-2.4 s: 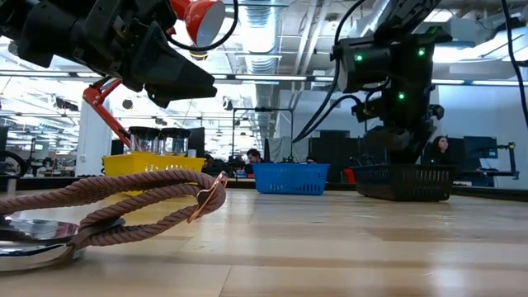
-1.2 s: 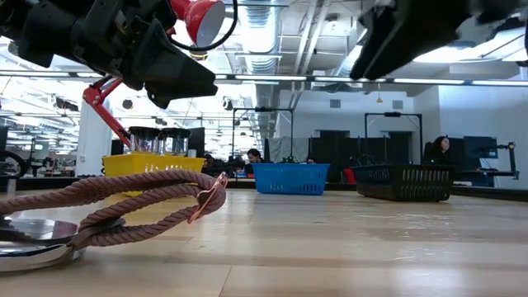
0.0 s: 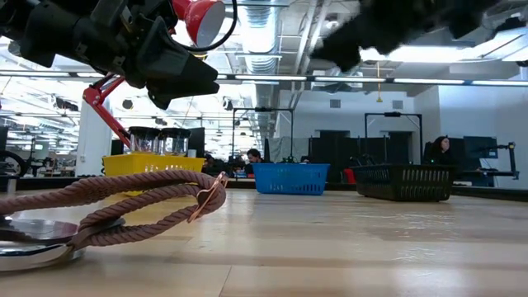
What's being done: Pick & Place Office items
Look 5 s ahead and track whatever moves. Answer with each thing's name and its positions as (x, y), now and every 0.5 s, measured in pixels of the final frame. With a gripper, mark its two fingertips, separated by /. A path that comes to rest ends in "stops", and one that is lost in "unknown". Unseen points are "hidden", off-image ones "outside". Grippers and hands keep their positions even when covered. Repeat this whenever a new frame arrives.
brown rope with metal ends: (103, 219) (103, 219) (103, 219) (103, 219) (103, 219) (102, 220) (117, 215) (213, 186) (292, 155) (298, 119) (300, 114)
robot's right gripper: (325, 42)/(312, 57) (272, 10)/(260, 31) (237, 16)/(226, 44) outside/(207, 25) (137, 51)/(160, 104) (106, 178)/(151, 198) (137, 229)/(157, 230) (207, 171)/(215, 174) (341, 126)/(334, 125) (310, 108)/(307, 103) (315, 105)/(314, 101)

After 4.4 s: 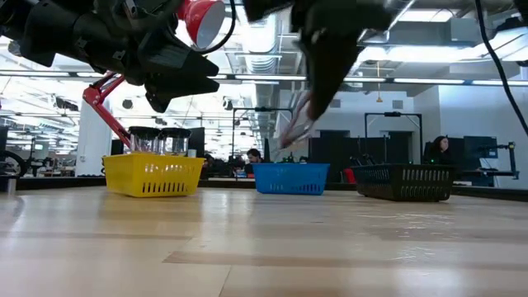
brown rope with metal ends: (299, 122) (295, 107) (314, 142) (308, 163) hidden hidden hidden hidden hidden hidden hidden
robot's left gripper: (218, 87)/(217, 73) (217, 86)/(216, 72) (207, 77)/(202, 59) (206, 76)/(201, 59) (208, 77)/(203, 60) (218, 86)/(217, 72) (218, 86)/(217, 71) (218, 86)/(217, 71) (218, 86)/(217, 71) (220, 78)/(218, 65) (208, 16)/outside
robot's right gripper: (320, 109)/(316, 105) (308, 101)/(307, 97) (315, 141)/(318, 137) (308, 158)/(312, 155) (302, 161)/(307, 157) (319, 160)/(326, 156) (308, 128)/(310, 125) (328, 110)/(320, 109) (338, 110)/(329, 110) (343, 74)/(336, 77) (380, 81)/(371, 87)

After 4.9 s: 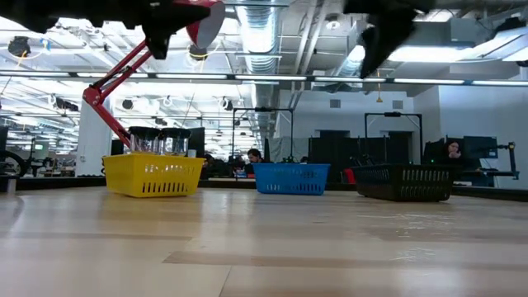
yellow plastic basket: (153, 175) (153, 175) (153, 175) (154, 175) (161, 175) (172, 176) (172, 176) (173, 176) (178, 176) (183, 176) (183, 176)
clear jar with black lid: (144, 157) (144, 157) (144, 157) (144, 157) (150, 157) (159, 158) (159, 158) (165, 158) (174, 158) (179, 158) (179, 158)
clear jar with black lid: (175, 158) (175, 158) (175, 158) (175, 158) (179, 158) (185, 158) (185, 158) (189, 158) (193, 158) stops
robot's left gripper: (211, 11)/outside (174, 77)/(171, 68) (76, 139)/(76, 139) (101, 155)/(101, 155) (115, 164)/(115, 164) (140, 154)/(140, 154) (117, 163)/(117, 163) (138, 174)/(138, 174) (163, 179)/(163, 179) (164, 145)/(164, 145) (168, 85)/(168, 85)
robot's right gripper: (366, 73)/(359, 78) (383, 93)/(367, 98) (387, 99)/(373, 106) (382, 95)/(369, 103) (381, 94)/(369, 102) (380, 93)/(366, 99) (381, 94)/(367, 100) (381, 94)/(366, 98) (381, 93)/(366, 98) (380, 93)/(366, 98) (385, 56)/(373, 63)

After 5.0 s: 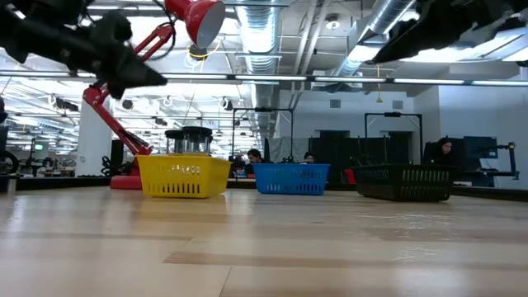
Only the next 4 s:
robot's left gripper: (168, 85)/(168, 85) (153, 38)/(153, 38) (136, 24)/(136, 24) (139, 29)/(139, 29) (141, 38)/(141, 38) (146, 48)/(146, 48) (146, 75)/(146, 75) (140, 67)/(140, 67) (143, 78)/(143, 78)
robot's right gripper: (385, 56)/(373, 63) (395, 69)/(392, 71) (413, 73)/(413, 73) (415, 75)/(415, 75) (415, 67)/(415, 67) (411, 75)/(411, 75) stops

